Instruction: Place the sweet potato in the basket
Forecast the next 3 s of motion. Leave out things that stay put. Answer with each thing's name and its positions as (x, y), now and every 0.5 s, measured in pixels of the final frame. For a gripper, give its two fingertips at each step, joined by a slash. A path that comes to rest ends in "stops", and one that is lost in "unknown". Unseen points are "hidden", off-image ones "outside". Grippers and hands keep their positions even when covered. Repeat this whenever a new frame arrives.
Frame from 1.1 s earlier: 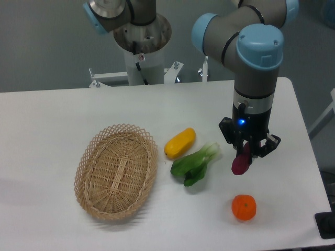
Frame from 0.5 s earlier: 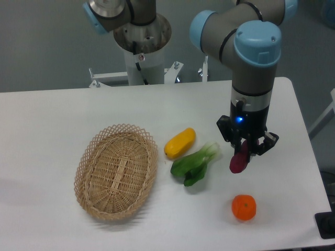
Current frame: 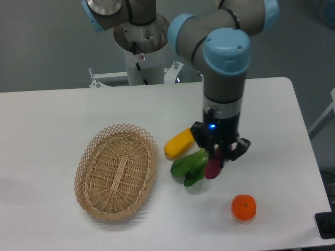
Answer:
purple sweet potato: (216, 163) (167, 168) (129, 168) (120, 168) (117, 167) (117, 170) (117, 170)
gripper: (223, 163)/(216, 160) (170, 168)/(163, 165) (132, 169)/(127, 166) (122, 172)/(117, 169) (119, 170)/(113, 165) (127, 177)/(106, 163) (177, 172)/(148, 165)

